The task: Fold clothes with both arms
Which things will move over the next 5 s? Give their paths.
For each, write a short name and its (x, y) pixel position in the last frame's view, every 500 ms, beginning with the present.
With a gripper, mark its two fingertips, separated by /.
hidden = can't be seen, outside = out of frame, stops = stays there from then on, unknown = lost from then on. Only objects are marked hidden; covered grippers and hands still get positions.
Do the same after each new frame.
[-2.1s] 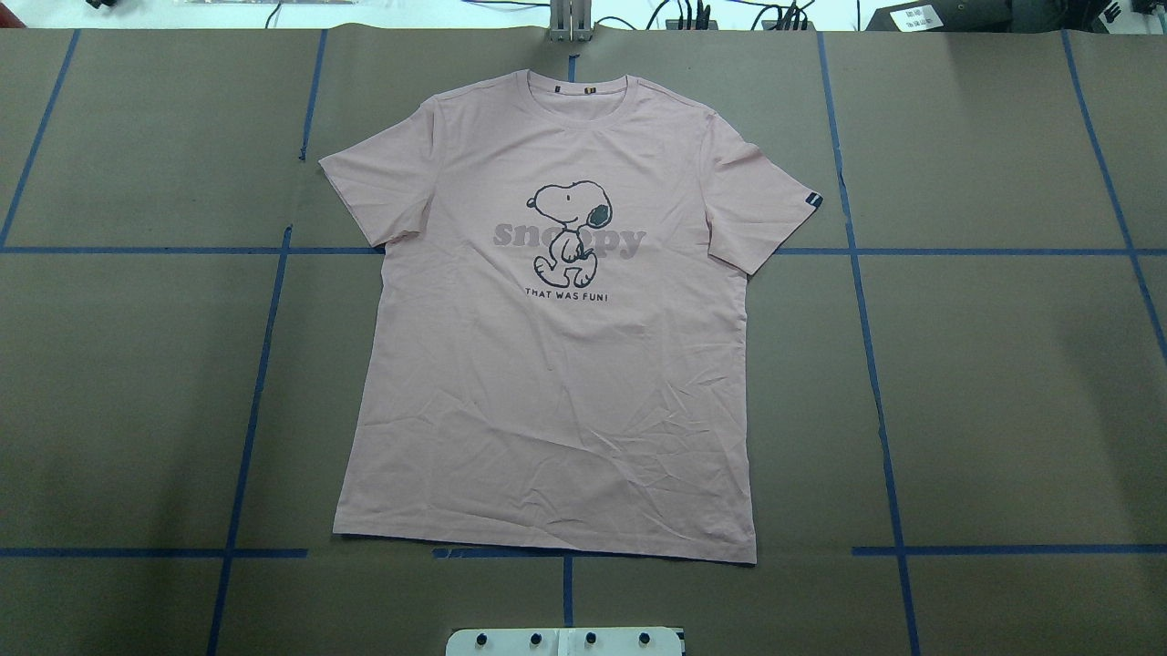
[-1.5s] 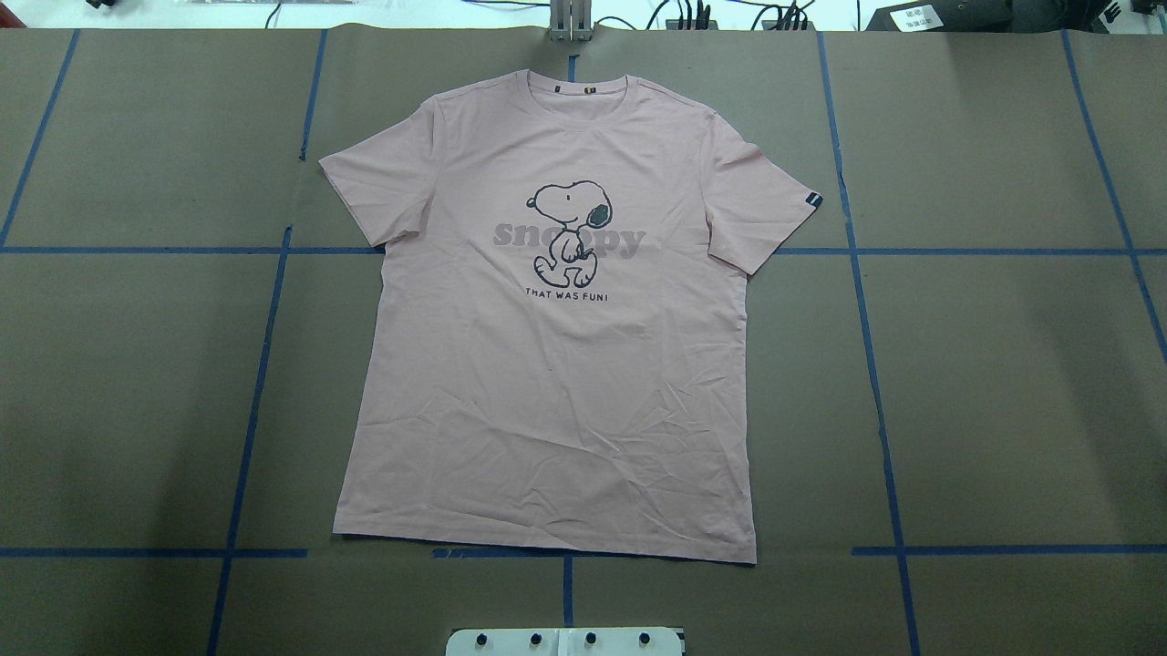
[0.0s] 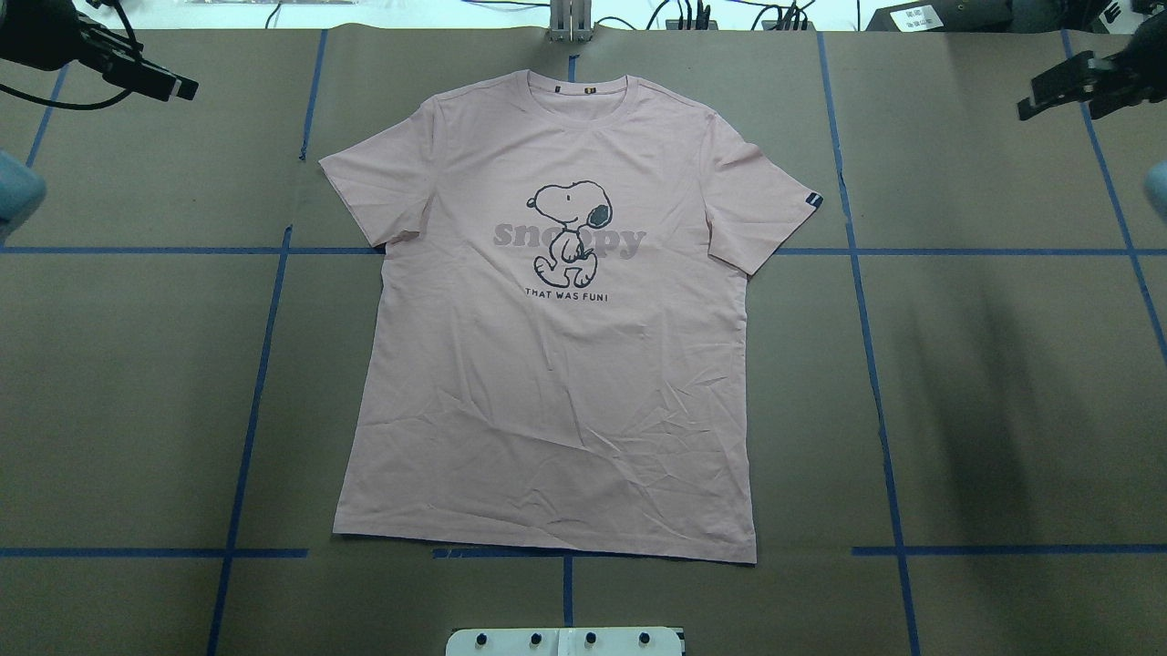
robot's left gripper: (142, 53)/(192, 90) (158, 58)/(208, 94) (159, 57)/(209, 94) (159, 56)/(209, 93) (156, 55)/(206, 93) (154, 56)/(204, 94) (153, 57)/(204, 94) (152, 57)/(203, 95) (150, 58)/(201, 95) (150, 62)/(202, 98) (205, 102)/(261, 122)
robot's right gripper: (1020, 115)/(1085, 113) (840, 144)/(894, 152) (803, 179)/(847, 185) (793, 195)/(836, 199) (793, 197)/(828, 201) (800, 197)/(811, 198) (789, 185)/(790, 186) (737, 161)/(738, 161) (676, 167)/(680, 168) (631, 148)/(676, 157) (684, 104)/(751, 108)

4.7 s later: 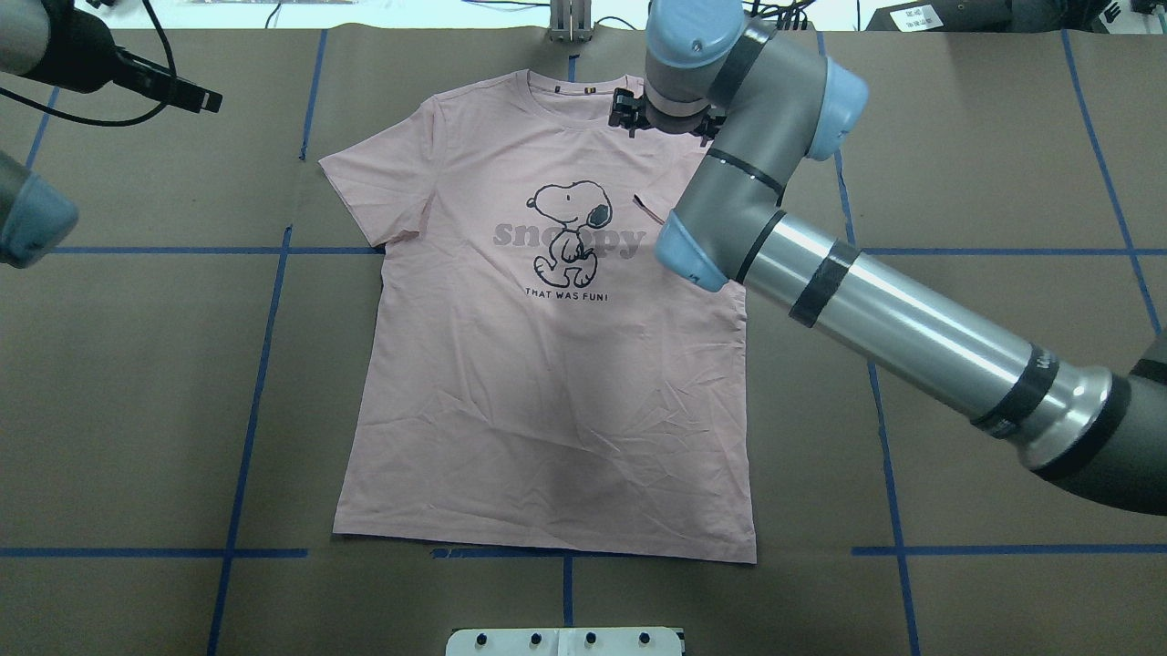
robot's left gripper: (167, 76)/(222, 105) (231, 121)/(284, 133) (284, 149)/(321, 152) (310, 158)/(341, 160) (314, 161)/(342, 164) (328, 164)/(338, 165) (346, 155)/(347, 155) (405, 148)/(405, 148) (477, 162)/(477, 162) (471, 155)/(498, 161) (423, 176)/(488, 191)
robot's right gripper: (638, 130)/(702, 138) (767, 95)/(834, 94) (868, 106)/(935, 100) (882, 114)/(949, 107) (885, 114)/(952, 108) (885, 114)/(952, 107) (885, 114)/(953, 108) (888, 116)/(955, 110) (887, 117)/(954, 112) (877, 118)/(944, 115) (784, 198)/(853, 210)

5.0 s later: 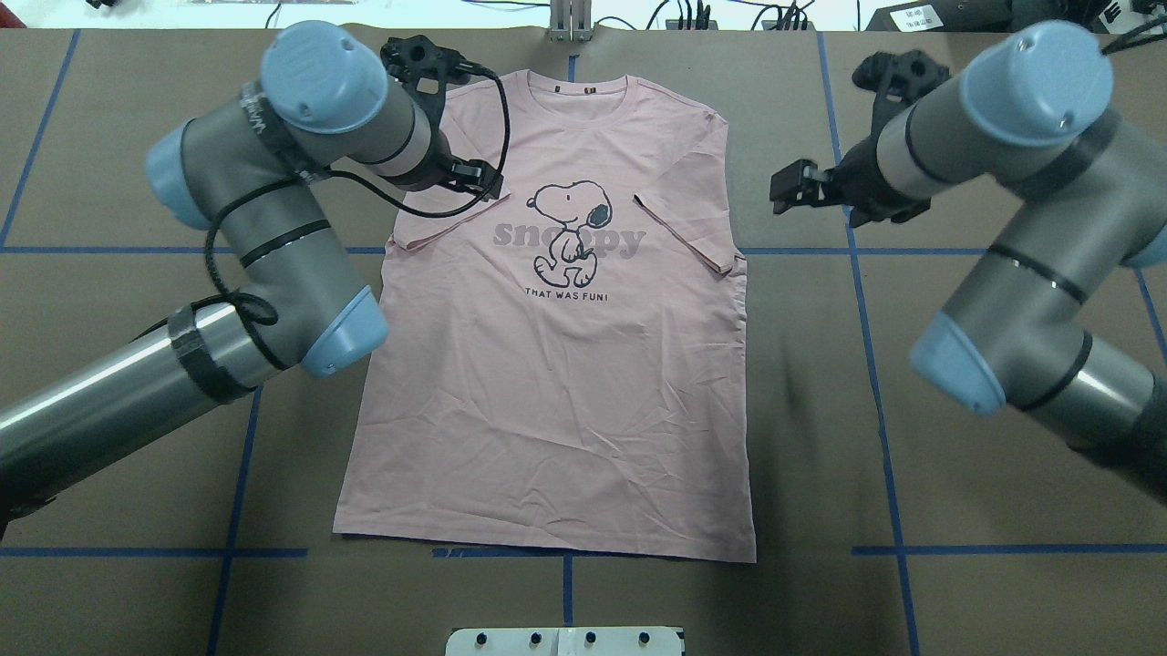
robot's left gripper: (421, 177)/(486, 193) (374, 249)/(442, 260) (342, 373)/(409, 369) (331, 462)/(372, 456) (325, 504)/(365, 500) (328, 511)/(363, 508) (334, 521)/(362, 518) (342, 523)/(356, 522) (351, 524)/(352, 523) stops
robot's right gripper: (780, 206)/(850, 217) (751, 365)/(821, 390) (740, 464)/(794, 496) (737, 488)/(790, 519) (737, 486)/(790, 517) (737, 484)/(790, 515) (738, 484)/(790, 515) (738, 484)/(790, 515) (732, 499)/(779, 527) (722, 521)/(761, 545) (727, 531)/(766, 555)

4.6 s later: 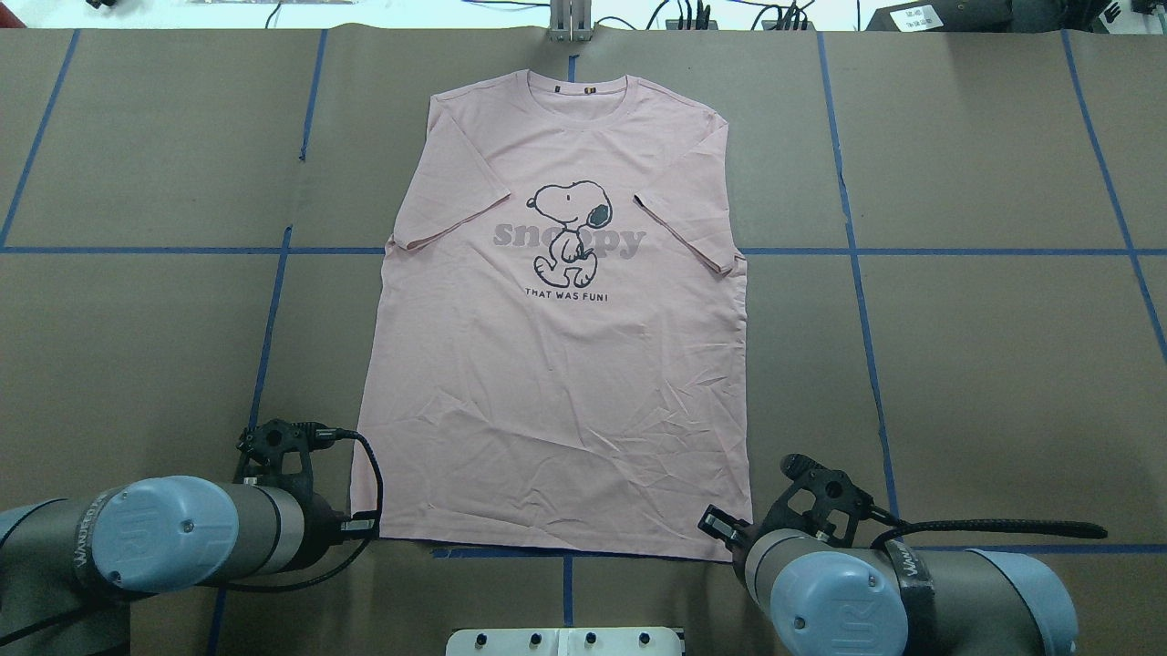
pink Snoopy T-shirt: (560, 326) (560, 326) (560, 326) (560, 326) (562, 326) (566, 341) (573, 405) (571, 384) (563, 325) (557, 303) (559, 296)
robot's left gripper: (357, 525)/(359, 525) (358, 526)/(360, 526) (358, 525)/(359, 525) (357, 524)/(359, 524) (359, 524)/(360, 523) (365, 540)/(367, 539) (360, 552)/(362, 552) (351, 481)/(353, 481) (339, 307)/(341, 307) (344, 215)/(346, 215) (360, 174)/(367, 175)
robot's right gripper: (723, 524)/(762, 548) (727, 532)/(766, 556) (729, 536)/(768, 559) (732, 546)/(755, 560) (737, 554)/(737, 555) (756, 540)/(757, 540) (821, 569)/(822, 570) (823, 505)/(824, 506) (765, 323)/(766, 323) (760, 224)/(761, 224) (722, 168)/(723, 168)

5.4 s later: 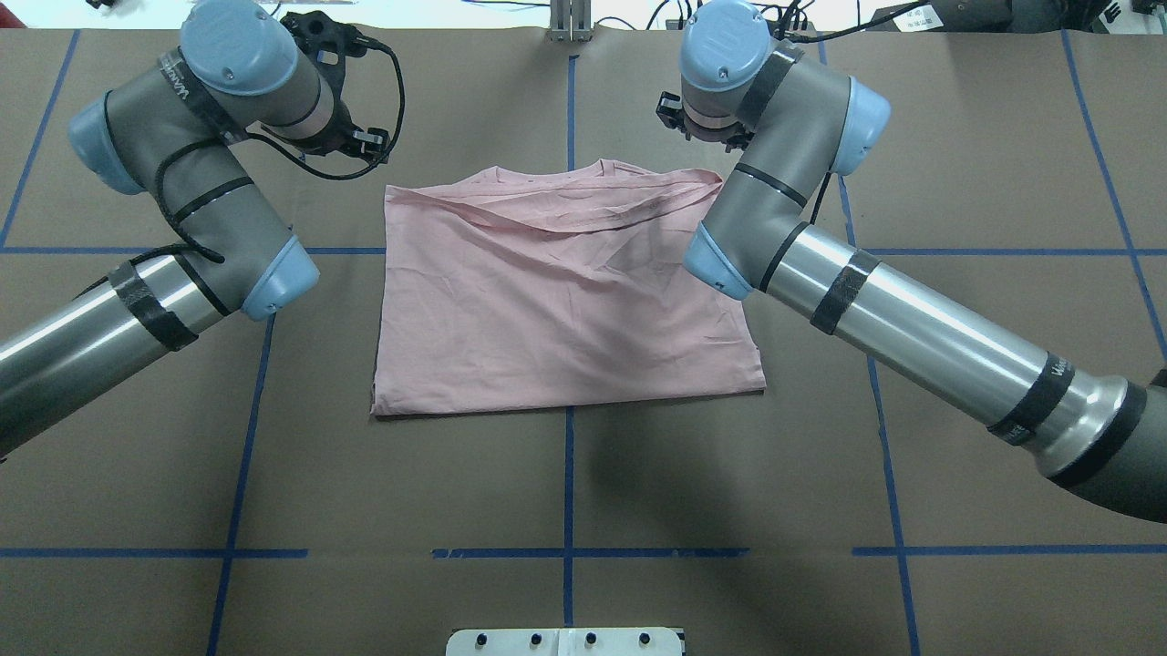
pink Snoopy T-shirt: (562, 293) (562, 293) (562, 293) (562, 293) (562, 293) (556, 290) (533, 277) (498, 256) (455, 229) (437, 219) (436, 219)
robot's left gripper: (330, 150)/(372, 160) (308, 194)/(374, 210) (338, 330)/(393, 335) (366, 394)/(406, 395) (376, 403)/(404, 404) (390, 403)/(392, 403) (357, 342)/(359, 342) (276, 210)/(278, 211) (291, 121)/(292, 121) (254, 86)/(273, 95) (195, 52)/(252, 85)
robot's right gripper: (693, 136)/(727, 146) (718, 147)/(784, 156) (737, 161)/(806, 170) (737, 164)/(806, 172) (738, 163)/(807, 172) (735, 162)/(802, 171) (693, 165)/(752, 170) (662, 190)/(727, 189) (652, 196)/(718, 194) (642, 206)/(709, 204) (569, 247)/(638, 237)

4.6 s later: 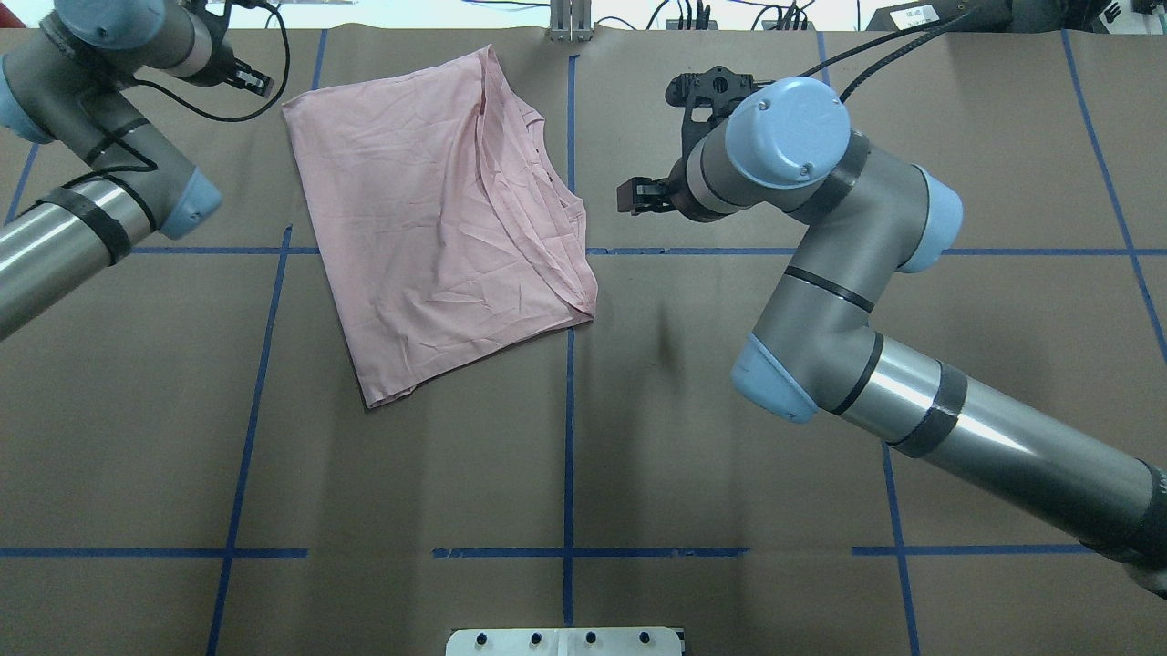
robot's left gripper: (236, 74)/(264, 89) (193, 52)/(251, 84) (184, 57)/(242, 89) (181, 59)/(240, 91) (181, 60)/(239, 92) (181, 59)/(239, 91) (180, 59)/(239, 91) (180, 58)/(238, 90) (179, 58)/(238, 90) (172, 65)/(232, 96) (173, 66)/(232, 97)
robot's right gripper: (633, 210)/(701, 208) (551, 259)/(619, 245) (532, 298)/(582, 269) (557, 301)/(583, 278) (560, 300)/(580, 282) (569, 295)/(573, 291) (575, 296)/(575, 295) (623, 310)/(623, 310) (611, 302)/(640, 280) (578, 285)/(644, 280) (560, 277)/(618, 291)

